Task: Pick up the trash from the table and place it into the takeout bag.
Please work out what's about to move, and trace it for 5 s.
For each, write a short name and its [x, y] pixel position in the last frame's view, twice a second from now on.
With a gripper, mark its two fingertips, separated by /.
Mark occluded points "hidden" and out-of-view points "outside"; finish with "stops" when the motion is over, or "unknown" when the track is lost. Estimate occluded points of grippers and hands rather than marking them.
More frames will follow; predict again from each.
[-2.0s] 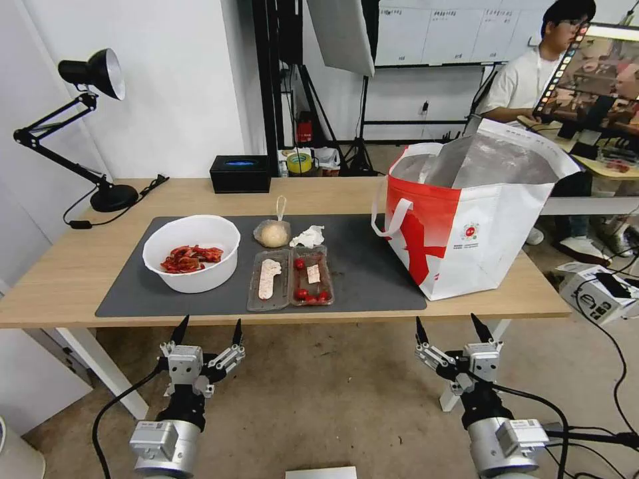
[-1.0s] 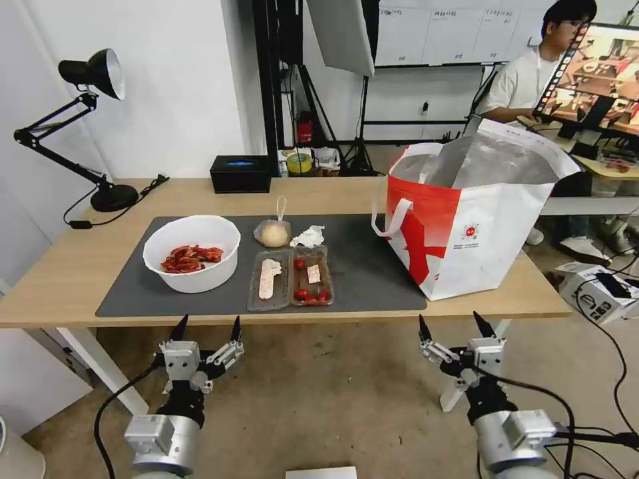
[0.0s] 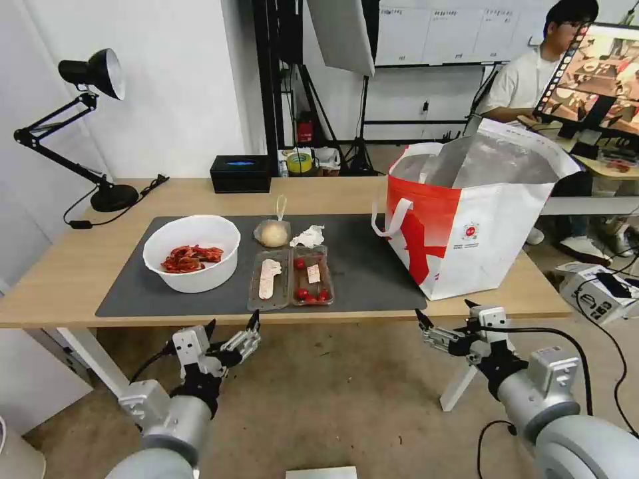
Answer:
clear plastic cherry tomato box: [291, 278] [291, 278] [291, 278] [291, 278] [291, 278] [291, 278] [291, 278] [291, 276] [292, 272] [299, 270] [306, 270]
robot's left gripper: [215, 321]/[259, 309] [244, 312]/[273, 288] [268, 321]/[289, 289] [275, 318]/[294, 286] [286, 315]/[305, 282] [286, 313]/[305, 282] [285, 311]/[304, 280] [276, 307]/[294, 275] [271, 291]/[286, 258] [271, 275]/[285, 243] [288, 270]/[303, 238]
robot's right gripper: [465, 303]/[416, 312] [459, 304]/[410, 314] [460, 308]/[411, 318] [459, 312]/[411, 322] [462, 317]/[414, 327] [463, 319]/[415, 328] [460, 321]/[413, 329] [457, 322]/[410, 330] [455, 325]/[408, 333] stops

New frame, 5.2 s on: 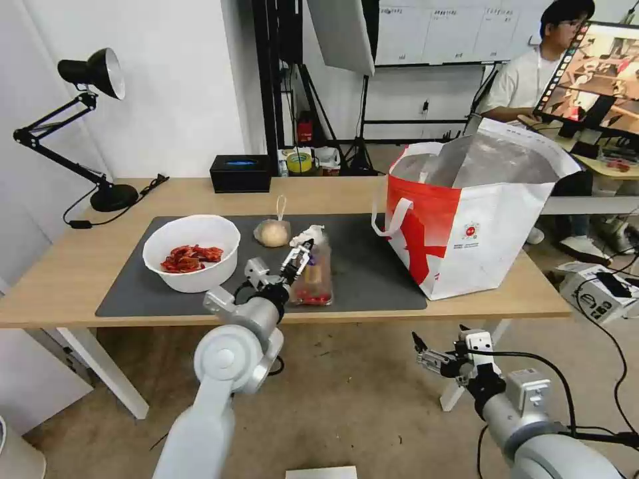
robot's left gripper: [298, 271]/[314, 240] [304, 267]/[326, 240] [297, 259]/[320, 267] [309, 268]/[311, 269] [317, 275]/[317, 275] [314, 287]/[314, 287] stops
robot's right gripper: [462, 329]/[414, 336] [468, 331]/[420, 337] [455, 329]/[408, 333] [433, 308]/[393, 306] [418, 297]/[384, 289] [398, 284]/[372, 269] [368, 270]/[343, 251] [348, 266]/[320, 248] [331, 274]/[302, 257] [322, 275]/[293, 258] [320, 278]/[298, 266]

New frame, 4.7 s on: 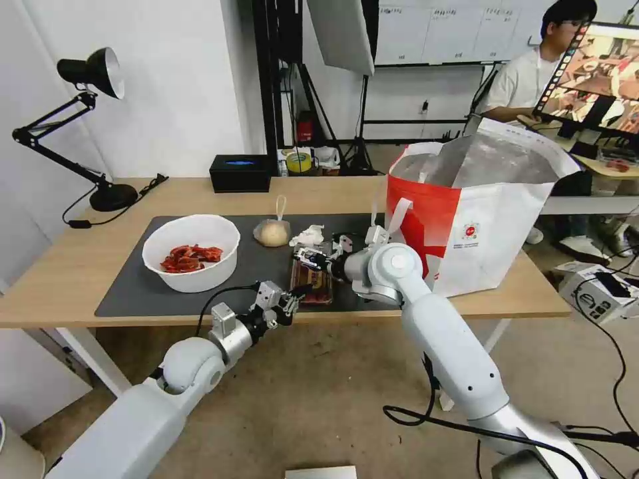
clear plastic cherry tomato box: [312, 273] [309, 275] [310, 276] [327, 252] [344, 228] [367, 203] [415, 174] [464, 144] [479, 144] [475, 155] hidden
robot's left gripper: [311, 286]/[312, 286] [309, 284]/[309, 284] [307, 283]/[307, 283] [282, 275]/[282, 275] [261, 288]/[271, 292] [234, 297]/[268, 308] [227, 303]/[267, 315] [235, 302]/[273, 314] stops
robot's right gripper: [321, 278]/[292, 261] [318, 279]/[304, 271] [312, 280]/[312, 280] [318, 272]/[318, 272] [338, 246]/[338, 246] [358, 203]/[358, 203] [439, 131]/[439, 131] [492, 122]/[491, 122] [484, 143]/[484, 142] [491, 155]/[478, 142] [496, 165]/[468, 137]

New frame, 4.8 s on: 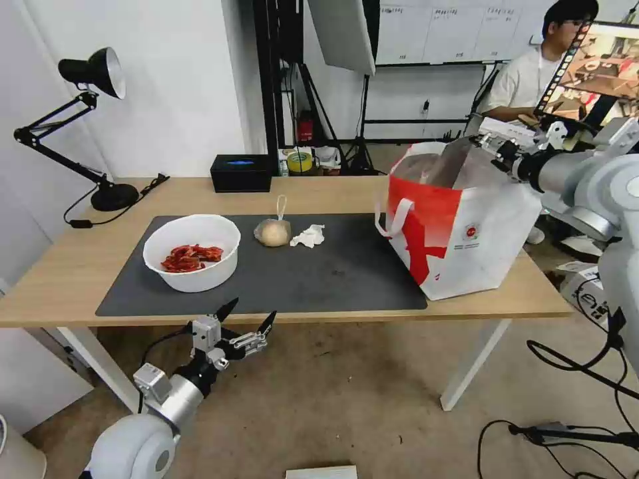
robot's left gripper: [236, 301]/[275, 313] [234, 300]/[273, 313] [226, 299]/[266, 311] [218, 304]/[259, 315] [204, 313]/[245, 322] [189, 325]/[231, 333] [181, 327]/[224, 334] [182, 328]/[225, 335] [178, 327]/[220, 334] stops
robot's right gripper: [495, 161]/[472, 138] [492, 163]/[463, 135] [478, 177]/[448, 153] [449, 225]/[409, 224] [452, 260]/[410, 268] [445, 306]/[401, 313] [434, 317]/[392, 324] [416, 306]/[375, 314] [377, 263]/[339, 276] [337, 228]/[300, 237] [334, 221]/[299, 228]

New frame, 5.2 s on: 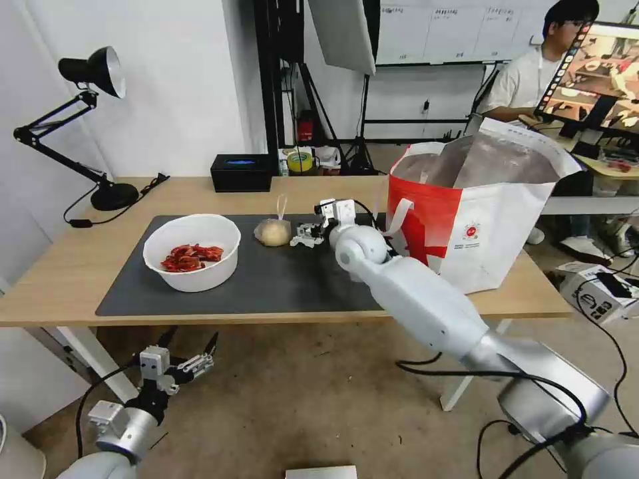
crumpled white tissue: [309, 237] [309, 237] [309, 237] [309, 236] [314, 235] [319, 231] [325, 221] [355, 194] [422, 144] [472, 119] hidden
robot's right gripper: [334, 219]/[300, 225] [326, 222]/[293, 228] [327, 228]/[294, 235] [329, 230]/[297, 236] [323, 232]/[309, 234] [316, 235]/[316, 235] [313, 215]/[313, 215] [335, 214]/[335, 214] [409, 141]/[408, 141] [472, 116]/[471, 116] [472, 137]/[453, 135]

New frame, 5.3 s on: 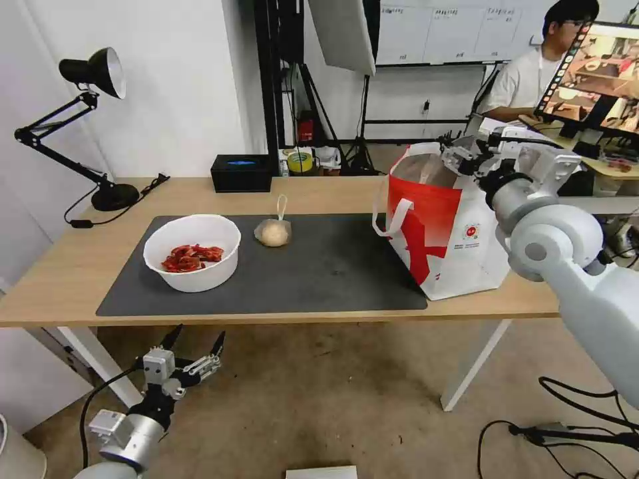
robot's left gripper: [180, 327]/[224, 334] [179, 327]/[224, 333] [179, 326]/[224, 332] [179, 326]/[224, 331] [180, 328]/[225, 334] [181, 331]/[225, 337] [185, 331]/[228, 338] [182, 331]/[225, 338] [177, 335]/[221, 341] [172, 339]/[216, 344] [169, 339]/[213, 343]
robot's right gripper: [477, 141]/[442, 139] [477, 153]/[432, 150] [448, 165]/[406, 168] [433, 219]/[387, 231] [437, 272]/[392, 279] [433, 300]/[389, 304] [432, 302]/[388, 307] [422, 296]/[380, 301] [373, 252]/[335, 262] [316, 222]/[282, 232] [299, 213]/[267, 220]

